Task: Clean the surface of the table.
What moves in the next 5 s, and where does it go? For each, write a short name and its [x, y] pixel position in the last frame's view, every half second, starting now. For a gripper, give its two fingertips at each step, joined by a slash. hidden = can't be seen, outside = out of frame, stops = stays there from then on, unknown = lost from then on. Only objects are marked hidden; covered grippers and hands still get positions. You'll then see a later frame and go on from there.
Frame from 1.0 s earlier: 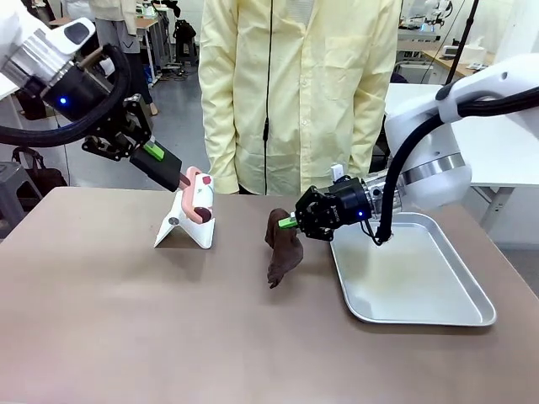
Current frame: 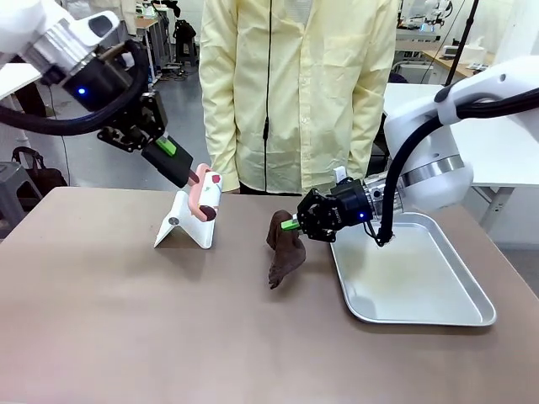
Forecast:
pink lint roller with black handle: [186, 178] [189, 186] [192, 194] [195, 202] [194, 203] [195, 207] [195, 208] [193, 209] stops
brown cloth: [286, 247] [286, 249] [287, 250] [287, 252] [286, 252] [286, 253] [286, 253] [287, 254] [290, 258] stops
robot's left gripper: [175, 154]/[167, 159] [186, 154]/[178, 158] [187, 167]/[179, 171] [187, 179]/[179, 183] [186, 181]/[178, 185] [189, 185]/[181, 188] [190, 187]/[182, 190] [194, 180]/[167, 190] [186, 173]/[156, 185] [179, 159]/[144, 174] [147, 133]/[117, 157]
robot's right gripper: [284, 232]/[282, 229] [291, 232]/[289, 229] [292, 231]/[291, 228] [288, 233]/[287, 230] [286, 233]/[285, 231] [285, 234]/[284, 231] [284, 235]/[283, 232] [294, 246]/[281, 217] [294, 246]/[280, 217] [295, 247]/[272, 221] [330, 232]/[296, 216]

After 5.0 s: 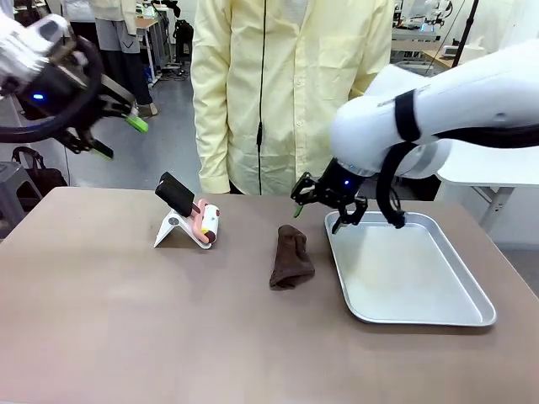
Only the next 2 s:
robot's left gripper: [147, 133]/[117, 157] [65, 146]/[53, 177] [29, 161]/[38, 188] [22, 153]/[40, 180] [25, 152]/[41, 179]
robot's right gripper: [330, 232]/[296, 216] [364, 244]/[336, 211] [451, 234]/[458, 187] [463, 253]/[478, 206] [464, 248]/[479, 202]

